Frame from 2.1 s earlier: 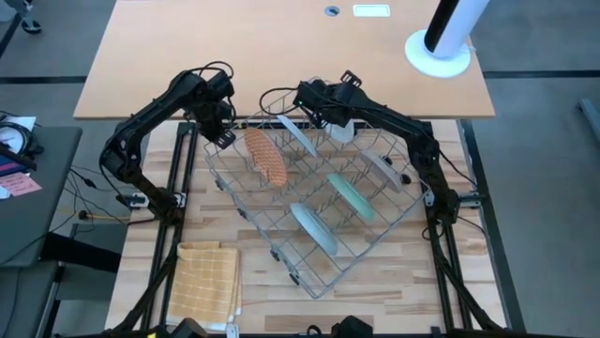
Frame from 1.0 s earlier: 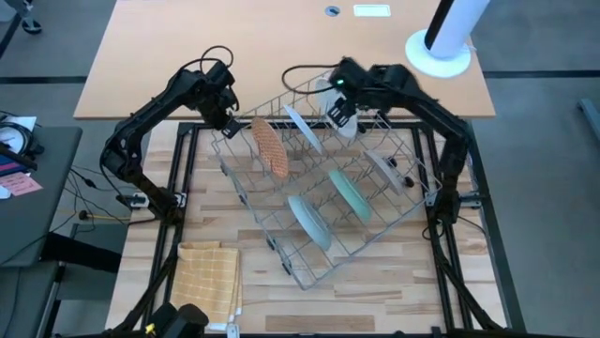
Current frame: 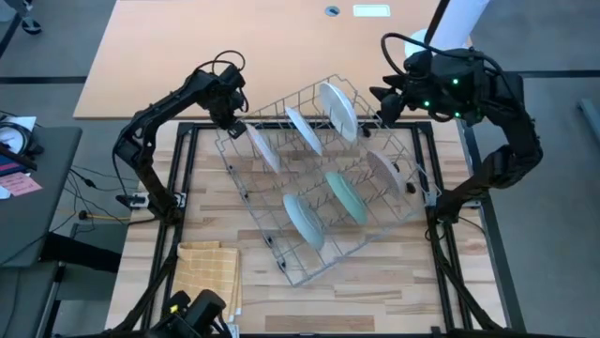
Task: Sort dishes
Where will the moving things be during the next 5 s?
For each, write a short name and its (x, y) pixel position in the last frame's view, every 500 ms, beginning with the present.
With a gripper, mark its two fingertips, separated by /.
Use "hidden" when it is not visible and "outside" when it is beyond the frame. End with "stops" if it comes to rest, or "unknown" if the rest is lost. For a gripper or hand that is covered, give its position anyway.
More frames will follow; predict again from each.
grey wire dish rack: (318, 178) (318, 177) (318, 177) (318, 177) (318, 177) (318, 177) (319, 173) (322, 165) stops
orange patterned plate with white back: (263, 148) (262, 148) (261, 149) (261, 149) (261, 149) (261, 149) (264, 141) (270, 128) (270, 124) stops
pale bluish-white plate: (304, 131) (303, 130) (303, 130) (303, 130) (303, 130) (303, 130) (307, 125) (313, 116) stops
light blue plate: (304, 222) (303, 221) (303, 221) (303, 221) (303, 221) (303, 221) (300, 213) (294, 200) (292, 196) stops
mint green plate: (346, 197) (345, 195) (345, 195) (345, 195) (345, 195) (345, 195) (343, 192) (340, 185) stops
left gripper: (231, 133)/(233, 131) (229, 133)/(232, 131) (221, 117)/(226, 114) (235, 149)/(239, 146) (255, 241)/(259, 238) (272, 288)/(276, 285) (273, 277)/(277, 274) (262, 254)/(266, 253) (258, 243)/(261, 241) (255, 226)/(259, 224) (255, 188)/(257, 185)
right gripper: (383, 78)/(369, 89) (383, 77)/(368, 87) (378, 93)/(367, 106) (382, 109)/(377, 121) (386, 114)/(385, 126) (392, 113)/(391, 126) (403, 114)/(402, 126) (415, 114)/(415, 127) (418, 121)/(419, 134) (422, 128)/(423, 140) (427, 137)/(428, 146)

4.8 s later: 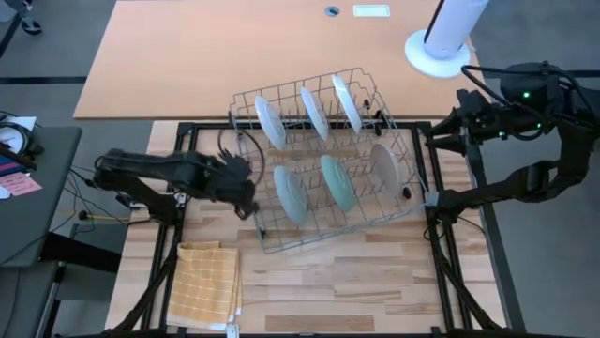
left gripper: (254, 209)/(257, 207) (247, 157)/(248, 154) (246, 140)/(246, 137) (245, 157)/(245, 155) (239, 174)/(239, 173) (237, 187)/(237, 186) (236, 201)/(236, 199) (236, 203)/(236, 201) (237, 202)/(237, 200) (237, 199)/(237, 197) (237, 197)/(237, 195)
right gripper: (426, 132)/(427, 143) (424, 130)/(424, 135) (411, 112)/(411, 115) (388, 138)/(388, 141) (371, 194)/(371, 196) (372, 223)/(372, 225) (378, 236)/(378, 238) (383, 231)/(383, 232) (386, 221)/(386, 223) (384, 217)/(384, 219) (383, 213)/(383, 215)

